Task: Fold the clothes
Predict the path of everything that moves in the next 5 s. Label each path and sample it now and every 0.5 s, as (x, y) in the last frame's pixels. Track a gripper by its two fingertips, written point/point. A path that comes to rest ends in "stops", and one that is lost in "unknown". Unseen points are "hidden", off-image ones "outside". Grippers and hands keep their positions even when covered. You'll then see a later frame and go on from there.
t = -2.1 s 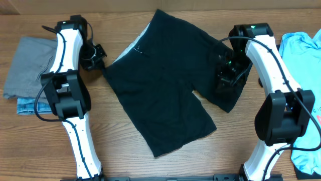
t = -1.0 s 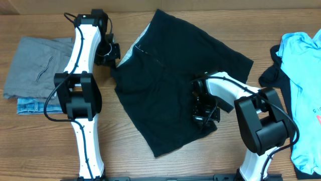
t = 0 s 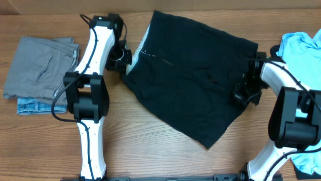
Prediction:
black shorts: (192, 74) (194, 75) (194, 75) (194, 75) (196, 75) (200, 74) stops
robot's left gripper: (125, 73)/(125, 73) (132, 89)/(132, 89) (130, 86)/(130, 86) (131, 83)/(131, 83) (127, 91)/(133, 91) (130, 94)/(133, 94) (129, 55)/(148, 55) (143, 53)/(156, 53) (144, 60)/(155, 59) (147, 63)/(157, 62) (151, 62)/(152, 62)
robot's right gripper: (237, 103)/(237, 103) (242, 88)/(242, 88) (242, 91)/(242, 91) (238, 107)/(238, 107) (247, 99)/(247, 99) (260, 81)/(261, 82) (257, 62)/(281, 71) (257, 58)/(280, 67) stops

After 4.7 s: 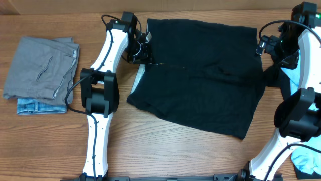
black shorts: (200, 74) (200, 74) (196, 74) (191, 74) stops
robot's left gripper: (149, 63)/(154, 62) (152, 62)/(152, 62) (146, 63)/(146, 62) (139, 57)/(139, 57) (126, 62)/(132, 60) (135, 58)/(141, 57) (135, 57)/(141, 56) (135, 63)/(141, 62) (139, 64)/(139, 64) (139, 60)/(139, 60) (138, 59)/(139, 59)

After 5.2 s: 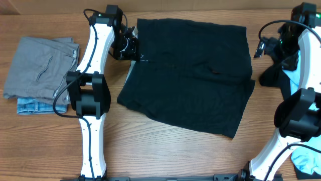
robot's left gripper: (138, 59)/(139, 59) (138, 59)/(139, 59) (138, 59)/(139, 59) (138, 59)/(139, 59) (138, 59)/(139, 59) (138, 59)/(139, 59) (138, 59)/(139, 59) (138, 59)/(139, 59) (137, 59)/(137, 59) (130, 58)/(130, 58) (129, 58)/(131, 57)
robot's right gripper: (256, 61)/(279, 71) (268, 95)/(289, 110) (250, 94)/(268, 108) (246, 92)/(264, 105) (255, 92)/(275, 106) (252, 91)/(270, 104) (242, 88)/(262, 98) (244, 85)/(260, 93) (248, 89)/(248, 89) stops

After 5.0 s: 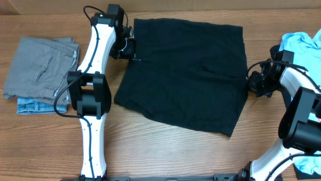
robot's left gripper: (129, 58)/(131, 57) (125, 58)/(133, 58) (131, 47)/(139, 46) (133, 45)/(142, 44) (134, 53)/(143, 52) (131, 57)/(140, 56) (125, 38)/(136, 37) (124, 58)/(134, 57) (121, 64)/(126, 64) (100, 49)/(112, 47) (102, 91)/(123, 89)
robot's right gripper: (247, 89)/(247, 89) (244, 87)/(249, 90) (247, 80)/(265, 91) (252, 74)/(271, 84) (248, 71)/(248, 71) (247, 83)/(248, 84) (261, 75)/(261, 75) (249, 85)/(249, 85) (253, 95)/(254, 95) (267, 88)/(272, 91) (233, 88)/(259, 97)

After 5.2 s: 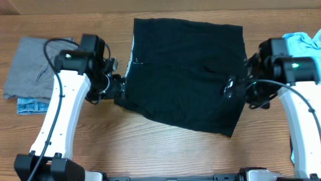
black shorts: (187, 74) (187, 74) (187, 74) (187, 74) (187, 75) (187, 75) (187, 77) (185, 80) (178, 83) (175, 85) (175, 81)
robot's left gripper: (107, 98)/(127, 95) (110, 108)/(133, 105) (111, 106)/(134, 103) (111, 105)/(134, 102) (112, 104)/(133, 101) (114, 111)/(133, 105) (125, 111)/(126, 110) (124, 117)/(124, 117) (118, 121)/(118, 121) (120, 133)/(120, 133) (120, 118)/(120, 118)
robot's right gripper: (222, 95)/(246, 103) (217, 118)/(231, 124) (222, 125)/(236, 136) (218, 125)/(232, 137) (224, 133)/(225, 135) (225, 134)/(225, 134) (225, 134)/(225, 134) (229, 135)/(229, 135) (235, 132)/(235, 132) (245, 126)/(245, 126) (248, 100)/(248, 100)

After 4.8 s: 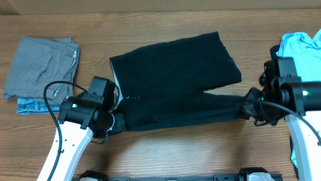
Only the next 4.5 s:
black shorts: (174, 84) (176, 75) (177, 71) (176, 71) (176, 70) stops
robot's left gripper: (120, 128)/(120, 128) (115, 95)/(115, 95) (111, 83)/(112, 82) (114, 77)/(114, 77) (114, 71)/(114, 71) (108, 67)/(115, 65) (99, 50)/(116, 45) (135, 63)/(135, 63) (132, 59)/(132, 59) (131, 60)/(131, 60)
robot's right gripper: (249, 111)/(249, 111) (243, 80)/(243, 80) (238, 61)/(238, 61) (233, 57)/(233, 57) (227, 49)/(227, 49) (222, 49)/(227, 51) (218, 40)/(233, 44) (214, 46)/(214, 46) (208, 50)/(208, 50) (207, 41)/(207, 41)

